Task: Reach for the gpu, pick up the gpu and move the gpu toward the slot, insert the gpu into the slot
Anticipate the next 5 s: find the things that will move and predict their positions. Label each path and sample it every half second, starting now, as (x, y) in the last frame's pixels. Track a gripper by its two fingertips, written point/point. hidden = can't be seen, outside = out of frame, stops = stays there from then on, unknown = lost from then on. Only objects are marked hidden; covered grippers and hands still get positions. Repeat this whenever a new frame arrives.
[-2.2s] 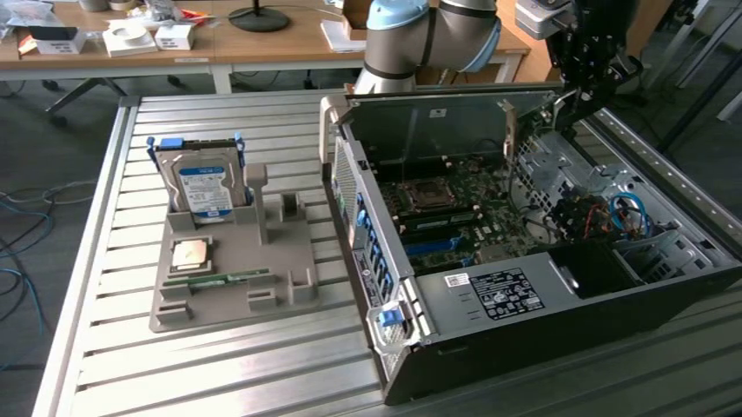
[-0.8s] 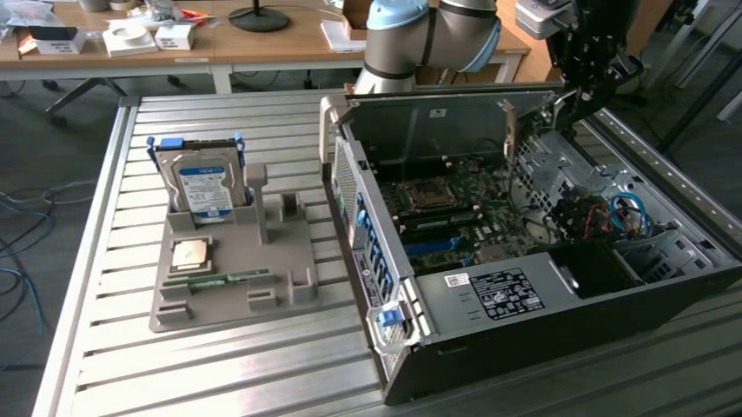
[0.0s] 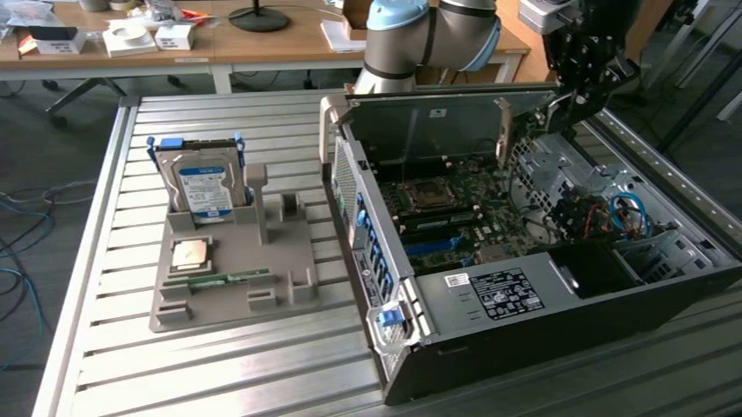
graphics card with metal bracket: (544, 122) (537, 123) (530, 123) (523, 124) (516, 125) (514, 125) (514, 125) (512, 125) stops
gripper: (566, 101)/(574, 109) (557, 106)/(565, 113) (548, 110)/(556, 117) (539, 113)/(547, 121) (531, 114)/(539, 122) (530, 114)/(538, 122) (530, 114)/(538, 122) (530, 114)/(538, 122) (527, 115)/(535, 123) stops

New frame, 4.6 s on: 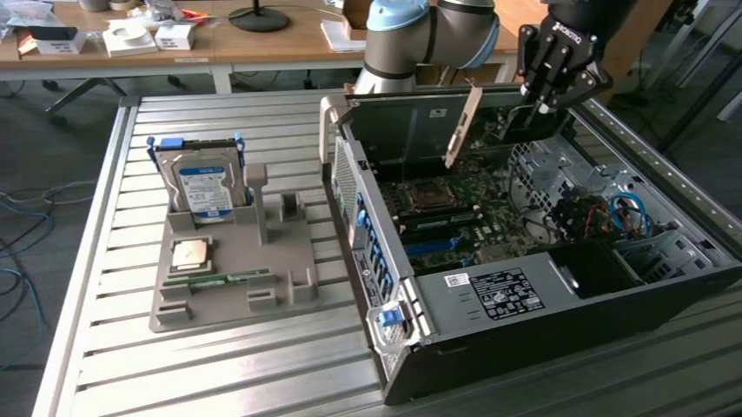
gripper: (524, 115)/(532, 123) (523, 115)/(530, 123) (522, 116)/(529, 124) (522, 116)/(529, 124) (521, 118)/(528, 126) (518, 124)/(525, 132) stops

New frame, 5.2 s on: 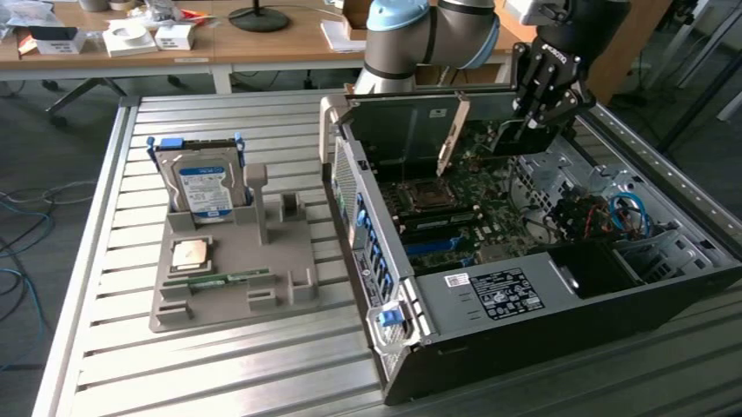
graphics card with metal bracket: (500, 138) (498, 141) (496, 142) (495, 144) (494, 145) (491, 147) (491, 150) (493, 152) stops
gripper: (516, 129)/(523, 137) (515, 132)/(521, 140) (514, 134)/(520, 142) (513, 134)/(519, 142) (512, 135)/(518, 143) (511, 136)/(517, 145) (509, 139)/(515, 147) (510, 142)/(517, 150) stops

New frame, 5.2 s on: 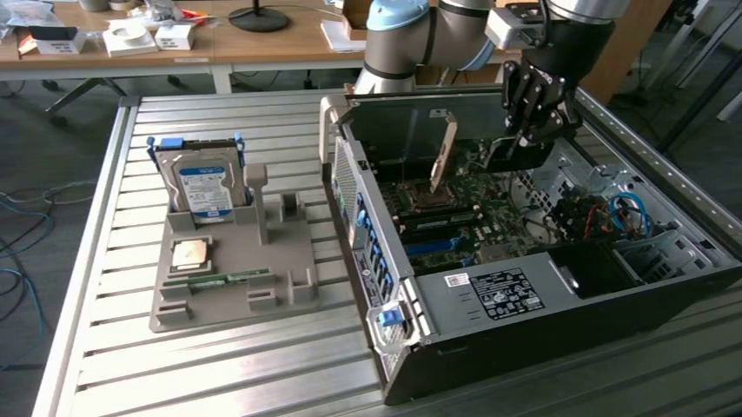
graphics card with metal bracket: (492, 156) (490, 159) (488, 162) (486, 165) (485, 168) (482, 172) (480, 176) (478, 180) stops
gripper: (509, 146)/(515, 154) (508, 149)/(514, 158) (507, 151)/(512, 160) (504, 154)/(510, 163) (501, 159)/(507, 167) (499, 163)/(504, 172) (496, 168)/(502, 176) (495, 171)/(500, 180) stops

